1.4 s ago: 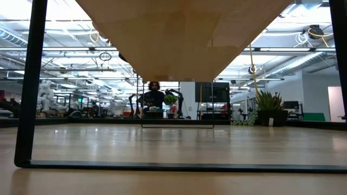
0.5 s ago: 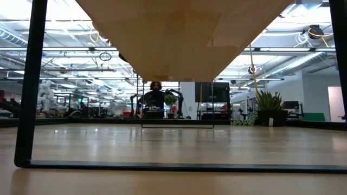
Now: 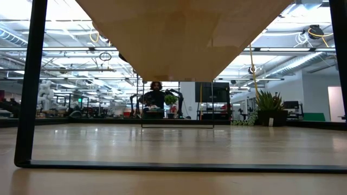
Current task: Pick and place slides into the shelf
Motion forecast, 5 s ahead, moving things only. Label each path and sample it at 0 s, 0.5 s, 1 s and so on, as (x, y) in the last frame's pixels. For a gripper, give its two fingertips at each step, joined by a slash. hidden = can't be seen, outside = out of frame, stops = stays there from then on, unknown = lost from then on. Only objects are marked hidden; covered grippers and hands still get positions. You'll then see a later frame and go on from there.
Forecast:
pink slide sandal: hidden hidden hidden hidden hidden (10, 55) (27, 40) (43, 31) (26, 29) (53, 11) hidden
robot's left gripper: outside outside outside outside outside outside (19, 15)/(19, 15) outside outside outside outside

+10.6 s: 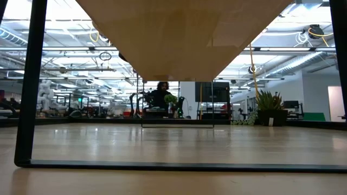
robot's right gripper: outside outside/(171, 6) (166, 0)/(171, 2) (170, 1)/(170, 1) outside outside outside outside outside outside outside

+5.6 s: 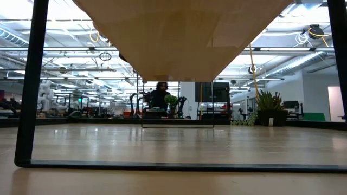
robot's right gripper: outside (145, 4)/(145, 4) (148, 17)/(148, 17) (143, 8)/(143, 8) (149, 2)/(149, 2) (152, 1)/(152, 1) (150, 12)/(150, 12) (151, 13)/(151, 13) (152, 11)/(152, 12) (155, 18)/(155, 19) (154, 17)/(154, 18)

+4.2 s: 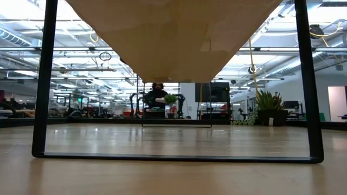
robot's right gripper: (152, 12)/(153, 13) (155, 17)/(155, 18) (156, 18)/(156, 19) (157, 15)/(157, 16) (155, 9)/(156, 11) (154, 5)/(156, 12) outside/(156, 12) outside/(156, 12) outside/(160, 10) outside/(164, 11) outside/(172, 9)

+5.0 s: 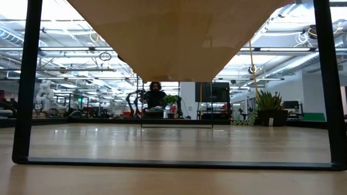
robot's left gripper: outside outside outside outside outside outside outside (70, 6)/(69, 2) (72, 21)/(71, 17) (74, 28)/(72, 25) (81, 39)/(80, 37)
robot's right gripper: outside/(172, 9) outside/(185, 11) outside/(206, 1) outside outside outside (255, 5)/(254, 6) (261, 10)/(261, 10) (261, 27)/(261, 27) (262, 40)/(262, 40) (256, 44)/(256, 44)

